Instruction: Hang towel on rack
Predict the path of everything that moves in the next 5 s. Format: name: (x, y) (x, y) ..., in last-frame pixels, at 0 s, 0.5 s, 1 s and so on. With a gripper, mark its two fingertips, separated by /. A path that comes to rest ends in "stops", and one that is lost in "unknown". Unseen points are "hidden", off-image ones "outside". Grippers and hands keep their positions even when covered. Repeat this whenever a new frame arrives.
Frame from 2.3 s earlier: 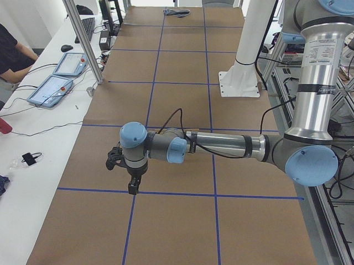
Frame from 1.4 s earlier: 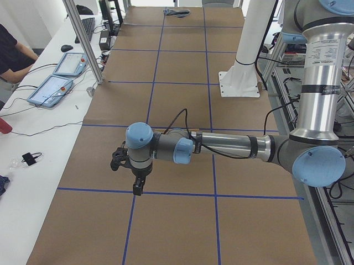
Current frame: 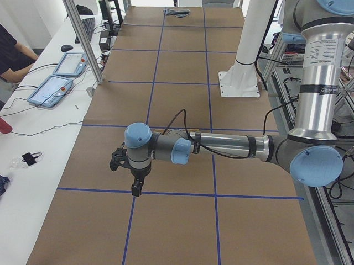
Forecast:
grey and blue towel: (177, 13) (177, 13) (177, 13) (177, 13) (177, 13) (177, 13) (177, 13) (177, 12) (176, 12) (172, 11) (161, 8)
robot's left gripper: (139, 193)/(145, 175) (139, 193)/(146, 174) (138, 191)/(145, 173) (137, 190)/(144, 172) (136, 189)/(143, 171) (136, 189)/(143, 170) (136, 189)/(143, 170) (136, 189)/(143, 170) (135, 188)/(143, 170) (135, 188)/(142, 170) (134, 185)/(142, 167)
robot's right gripper: (175, 8)/(174, 3) (173, 12)/(171, 6) (172, 13)/(171, 8) (175, 16)/(173, 11) (175, 18)/(174, 13) (176, 18)/(174, 13) (176, 16)/(174, 11) (176, 16)/(174, 11) (175, 14)/(175, 13) (170, 8)/(170, 8) (159, 3)/(159, 3)

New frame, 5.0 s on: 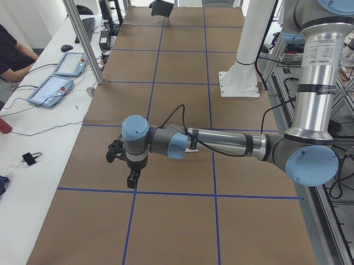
grey and blue towel: (161, 8) (161, 16) (160, 23) (164, 31) (170, 39) (172, 40) stops
robot's left gripper: (134, 185)/(142, 167) (129, 155)/(133, 138) (132, 111)/(133, 97) (141, 80)/(138, 67) (151, 57)/(146, 44) (162, 49)/(157, 36) (167, 47)/(163, 37) (168, 45)/(164, 35) (167, 43)/(165, 37) (166, 40)/(165, 40) (164, 39)/(164, 39)
robot's right gripper: (159, 3)/(159, 3) (152, 3)/(152, 3) (156, 15)/(156, 14) (164, 27)/(164, 26) (168, 33)/(168, 33) stops

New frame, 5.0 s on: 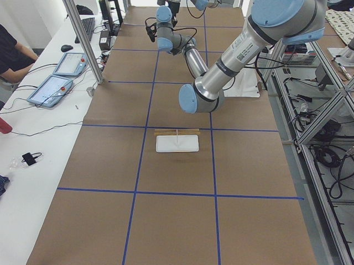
grey and blue towel: (173, 42) (170, 57) (168, 73) (167, 92) (167, 105) hidden hidden hidden hidden (172, 131) (172, 131)
robot's left gripper: (164, 39)/(164, 39) (162, 42)/(162, 42) (161, 51)/(161, 51) (165, 68)/(165, 68) (166, 89)/(166, 89) (172, 114)/(172, 114) (170, 134)/(170, 134) (169, 146)/(169, 146) (167, 154)/(167, 146) (161, 166)/(161, 148) (153, 192)/(158, 173)
robot's right gripper: (169, 35)/(169, 34) (170, 30)/(166, 27) (166, 20)/(165, 17) (165, 15)/(164, 9) (165, 9)/(164, 4) (165, 9)/(164, 4) (165, 9)/(164, 5) (165, 9)/(164, 5) (164, 9)/(164, 5) (166, 10)/(166, 5) (168, 13)/(168, 8)

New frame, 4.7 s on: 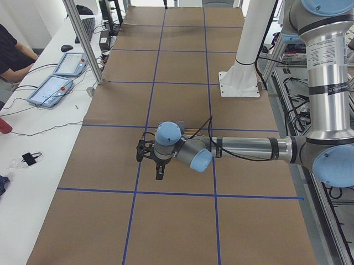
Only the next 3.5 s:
robot's left gripper: (158, 176)/(160, 158) (149, 199)/(157, 179) (141, 205)/(150, 186) (141, 190)/(147, 172) (146, 189)/(150, 171) stops

